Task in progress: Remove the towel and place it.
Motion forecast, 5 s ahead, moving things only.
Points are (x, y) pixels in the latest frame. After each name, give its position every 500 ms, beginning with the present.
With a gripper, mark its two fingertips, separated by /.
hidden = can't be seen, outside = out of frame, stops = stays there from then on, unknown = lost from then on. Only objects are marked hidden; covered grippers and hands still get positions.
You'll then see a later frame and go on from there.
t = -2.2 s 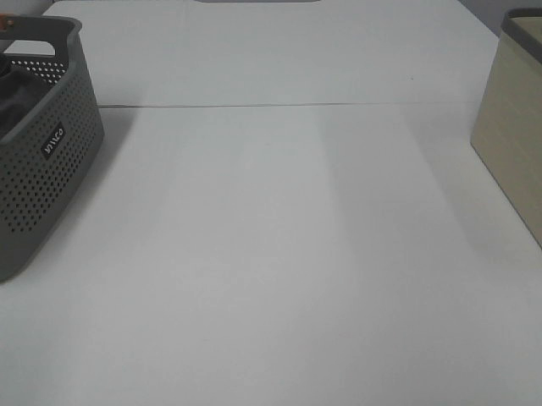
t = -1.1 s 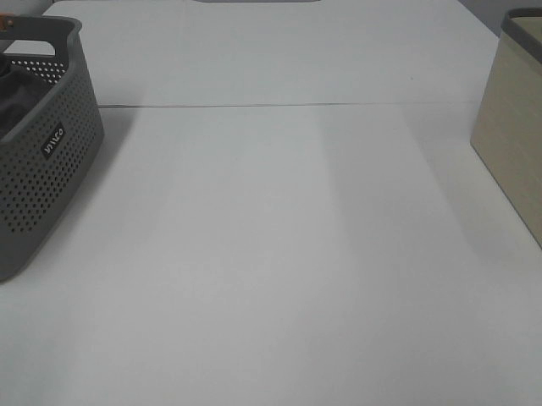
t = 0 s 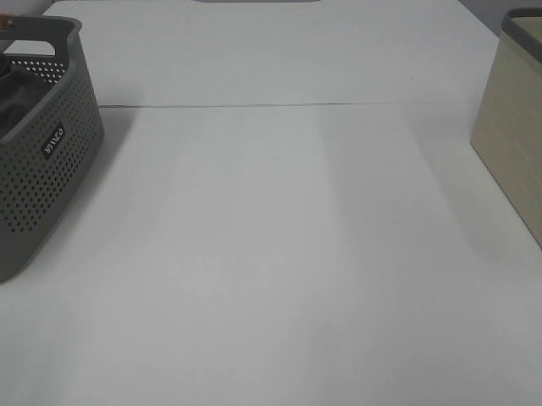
dark gray towel: (18, 96) (18, 96) (18, 96) (18, 96) (18, 96) (18, 96) (18, 96) (18, 96) (18, 96) (18, 96) (18, 83)

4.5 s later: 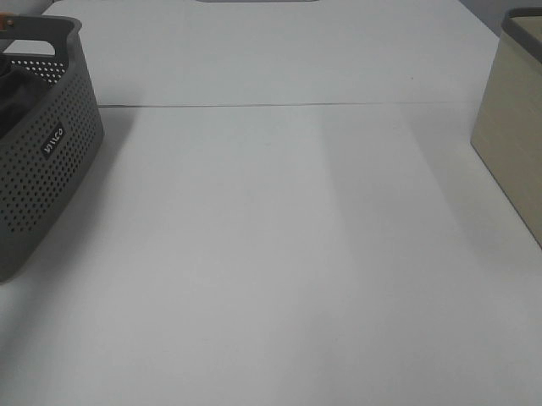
dark gray towel: (18, 96) (18, 82) (33, 80) (55, 78) (176, 74) (219, 66) (243, 64) (251, 68) (258, 77) (265, 87) (309, 101)
right gripper: outside outside outside outside (410, 105)/(413, 90) (367, 97)/(371, 84) (347, 111)/(352, 101) (337, 132)/(343, 123) (345, 138)/(349, 129) (354, 148)/(355, 139) outside

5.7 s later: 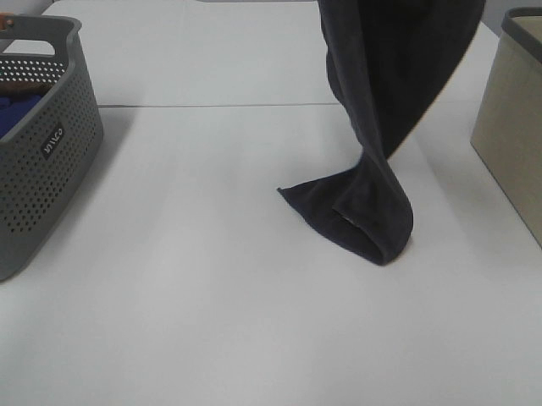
dark gray towel: (385, 110) (334, 92) (297, 74) (281, 61) (271, 63) (283, 69) (288, 72) (288, 75) (256, 76) (226, 84) (240, 148)

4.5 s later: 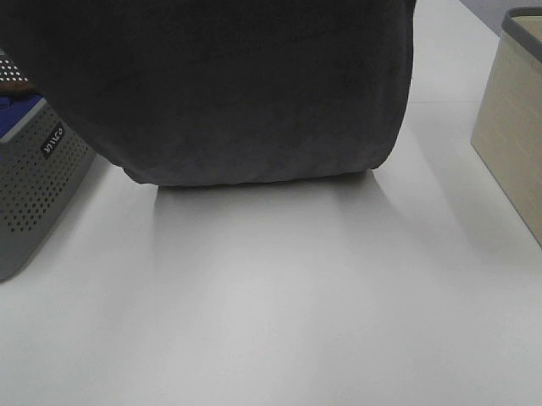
dark gray towel: (224, 85) (241, 152) (259, 220) (272, 269) (276, 280) (279, 287) stops
left gripper: outside outside outside (15, 355)/(22, 348) outside outside outside outside outside (88, 229)/(145, 239) (100, 185)/(153, 191)
right gripper: outside outside outside (464, 311)/(473, 325) outside outside outside outside outside (417, 204)/(476, 208) (412, 157)/(468, 166)

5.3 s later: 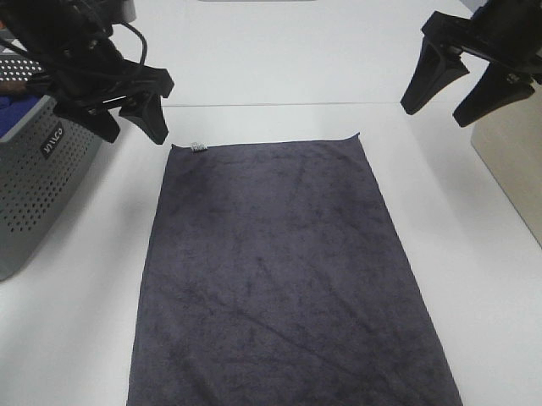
dark gray towel: (280, 286) (280, 286) (280, 286) (280, 286) (281, 286) (281, 287) (283, 284) (281, 273) (276, 263) (273, 260) (271, 262)
left gripper: (112, 140)/(161, 142) (124, 150)/(172, 150) (135, 159)/(181, 156) (147, 161)/(191, 156) (173, 161)/(211, 154) (192, 162)/(210, 158) (203, 152)/(208, 150) (202, 121)/(207, 119) (200, 94)/(207, 93) (199, 86)/(205, 85) (199, 95)/(206, 93)
right gripper: (407, 111)/(460, 124) (377, 121)/(423, 129) (352, 132)/(393, 138) (341, 144)/(381, 152) (333, 148)/(366, 154) (337, 152)/(352, 155) (342, 143)/(347, 143) (346, 118)/(351, 118) (346, 101)/(351, 100) (346, 93)/(351, 93) (344, 99)/(349, 98)

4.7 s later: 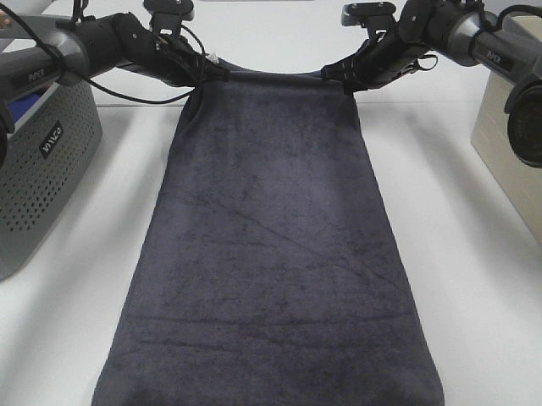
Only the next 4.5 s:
left gripper: (198, 85)/(205, 84) (200, 103)/(207, 101) (197, 97)/(208, 94) (196, 84)/(214, 85) (126, 31)/(174, 37) outside outside outside outside outside
right gripper: (346, 92)/(351, 91) (342, 104)/(347, 103) (334, 99)/(348, 100) (338, 88)/(374, 89) outside outside outside outside outside outside

